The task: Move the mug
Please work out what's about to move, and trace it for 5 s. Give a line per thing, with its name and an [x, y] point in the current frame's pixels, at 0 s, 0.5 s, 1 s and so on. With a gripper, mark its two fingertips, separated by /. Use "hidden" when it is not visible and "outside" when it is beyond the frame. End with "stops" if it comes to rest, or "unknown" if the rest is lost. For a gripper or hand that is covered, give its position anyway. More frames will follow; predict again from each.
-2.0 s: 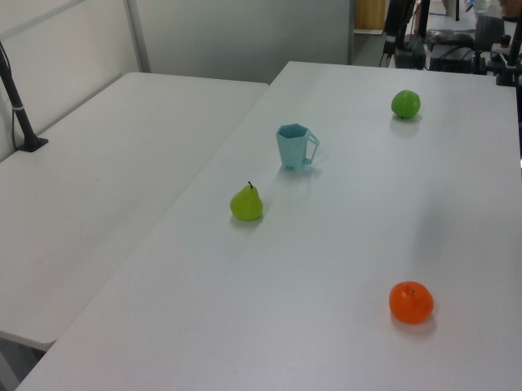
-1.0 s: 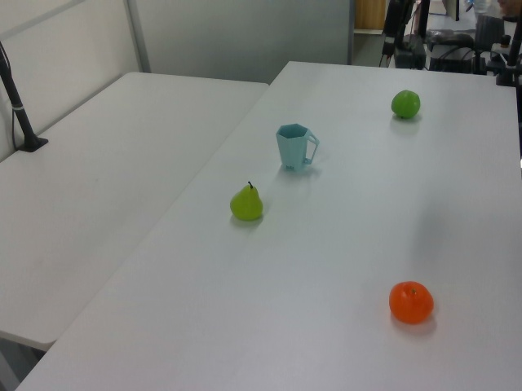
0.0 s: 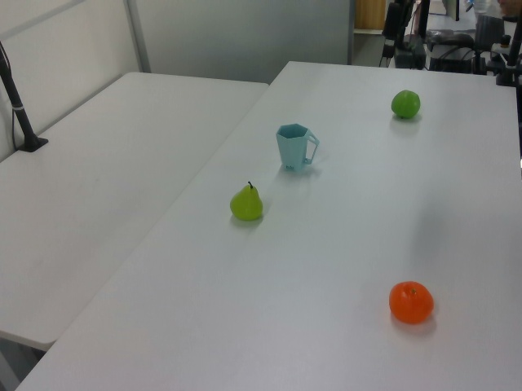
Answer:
gripper: [396, 45]/[387, 57] [387, 48]/[378, 60] [364, 58]/[352, 68] [349, 78]/[339, 86] [336, 99]/[325, 108] [329, 117]/[319, 127] [325, 129]/[315, 139] [321, 136]/[311, 147] [321, 139]/[312, 150] [318, 143]/[309, 155] [315, 150]/[307, 160]

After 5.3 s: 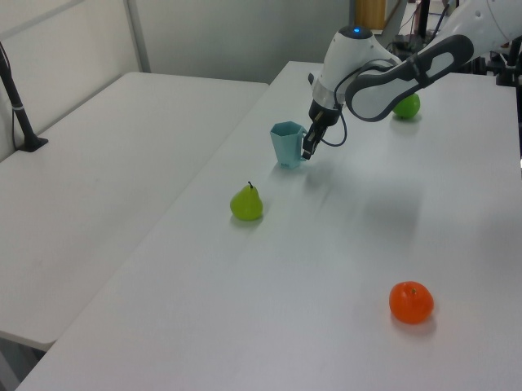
light blue hexagonal mug: [290, 144] [288, 140] [290, 115] [310, 79] [350, 75] [377, 106] [382, 142] [380, 162] [380, 166] [384, 167] [385, 167]
gripper: [310, 153]/[306, 158] [309, 153]/[306, 157] [305, 129]/[301, 133] [329, 88]/[325, 92] [375, 74]/[372, 78] [409, 109]/[408, 113] [407, 143]/[405, 148] [405, 167]/[404, 172] [404, 167]/[403, 172] [407, 168]/[405, 179] [411, 146]/[408, 164]

